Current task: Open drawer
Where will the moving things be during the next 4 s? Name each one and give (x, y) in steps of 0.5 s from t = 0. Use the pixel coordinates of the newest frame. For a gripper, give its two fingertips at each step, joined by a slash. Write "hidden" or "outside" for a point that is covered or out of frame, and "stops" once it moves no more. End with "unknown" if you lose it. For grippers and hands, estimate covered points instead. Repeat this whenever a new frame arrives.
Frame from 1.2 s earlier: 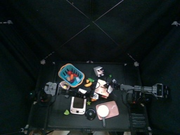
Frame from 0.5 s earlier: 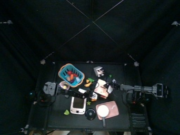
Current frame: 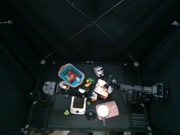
wooden drawer with red front: (102, 92) (101, 92) (101, 93) (100, 95) (100, 96) (99, 97) (99, 98) stops
robot's left gripper: (98, 97)/(101, 98) (98, 98)/(101, 100) (96, 100)/(99, 101) (96, 102)/(98, 103) (94, 104)/(97, 105) (94, 105)/(96, 106) (94, 105)/(96, 106) (93, 106)/(97, 108) (94, 104)/(97, 107)

